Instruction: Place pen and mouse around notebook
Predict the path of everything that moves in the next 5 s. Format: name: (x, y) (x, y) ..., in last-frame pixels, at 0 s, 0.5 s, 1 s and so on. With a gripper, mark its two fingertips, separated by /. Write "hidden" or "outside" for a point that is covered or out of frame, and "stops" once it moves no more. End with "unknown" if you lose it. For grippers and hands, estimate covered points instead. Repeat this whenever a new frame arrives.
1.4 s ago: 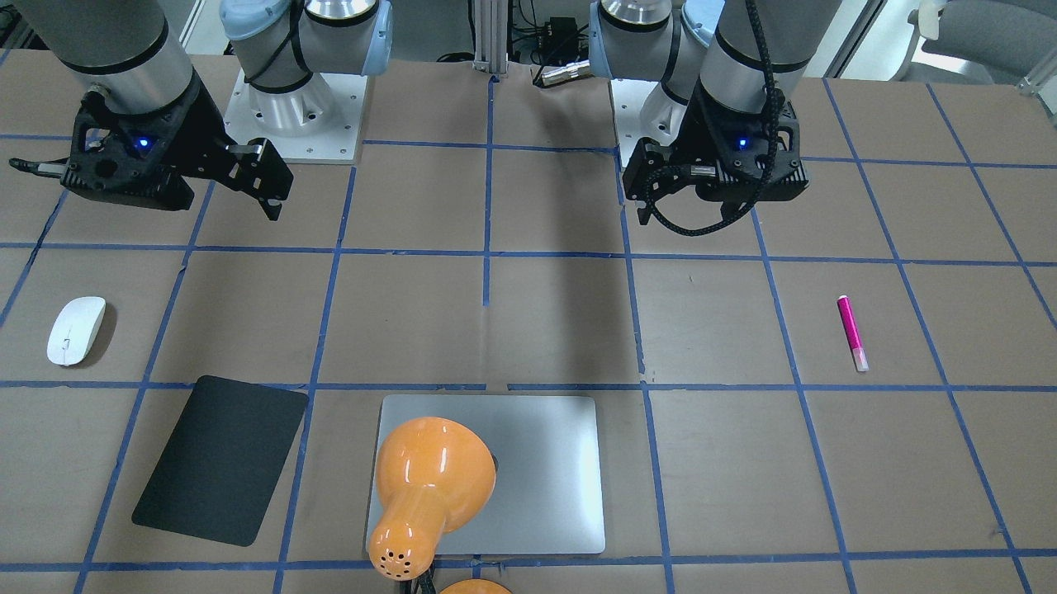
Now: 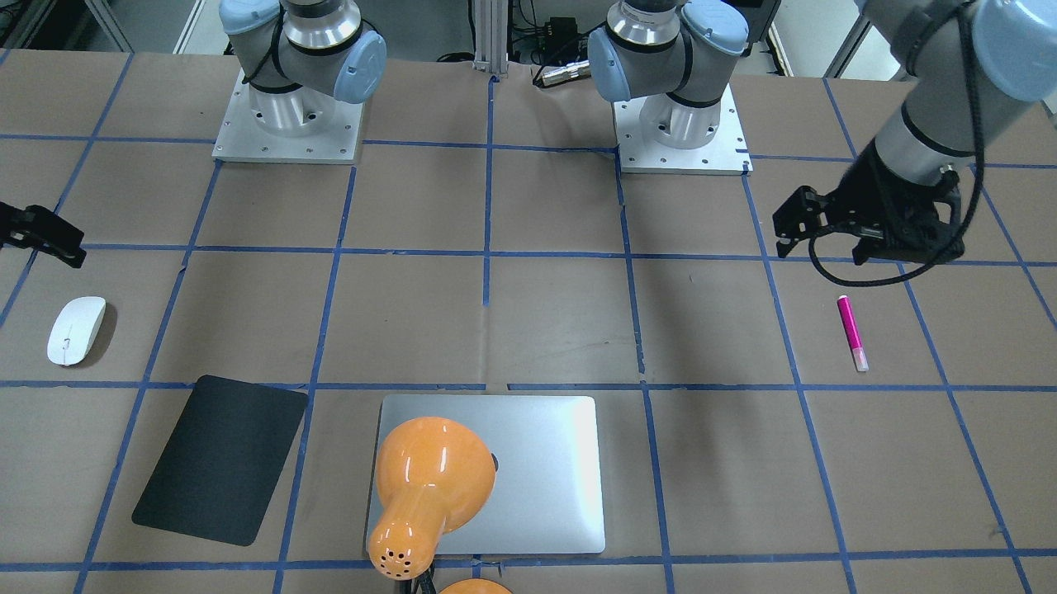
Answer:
white computer mouse: (76, 330) (76, 330) (76, 330) (76, 330) (76, 330) (76, 330) (75, 330) (73, 336) (87, 366) (100, 396) (136, 432)
pink pen: (852, 333) (852, 333) (852, 333) (852, 333) (850, 332) (839, 327) (821, 317) (772, 299) (670, 301) (568, 303) (506, 316)
robot's left gripper: (849, 259)/(779, 252) (897, 300)/(837, 297) (892, 330)/(838, 327) (870, 341)/(825, 338) (853, 343)/(833, 342) (839, 333)/(829, 333) (832, 323)/(824, 324) (786, 303)/(777, 306) (672, 292)/(665, 298) (554, 290)/(551, 299) (515, 314)/(512, 323)
robot's right gripper: (79, 262)/(4, 251) (42, 309)/outside (67, 336)/(2, 334) (92, 338)/(30, 337) (102, 338)/(41, 340) (101, 336)/(47, 336) (101, 334)/(50, 334) (94, 334)/(56, 334) (80, 341)/(39, 339) (98, 386)/(56, 381) (158, 444)/(116, 437)

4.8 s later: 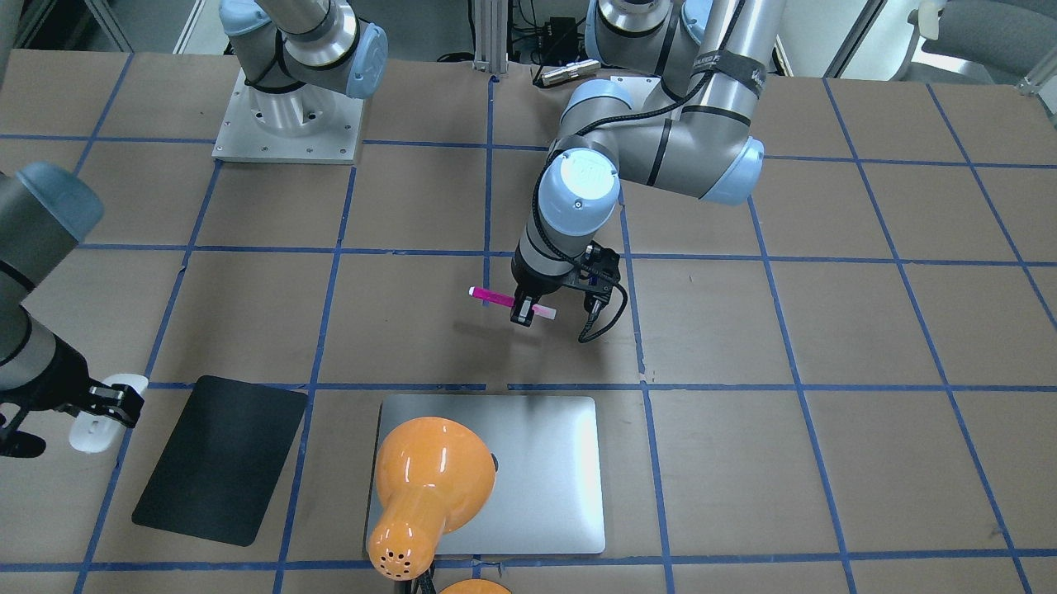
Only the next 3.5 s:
white computer mouse: (107, 412) (169, 456) (196, 463) (220, 467) stops
pink pen: (512, 304) (500, 331) (499, 337) stops
robot's left gripper: (524, 300)/(522, 309) (510, 328)/(507, 338) (520, 324)/(511, 356) (590, 287)/(555, 332) (678, 219)/(621, 243) (720, 195)/(651, 200) (739, 215)/(664, 214) (748, 229)/(669, 228)
robot's right gripper: (130, 417)/(88, 411) (190, 465)/(149, 458) (233, 470)/(193, 462) (242, 471)/(195, 462) (231, 455)/(165, 443) (221, 338)/(147, 325) (259, 261)/(183, 246) (282, 225)/(207, 212)

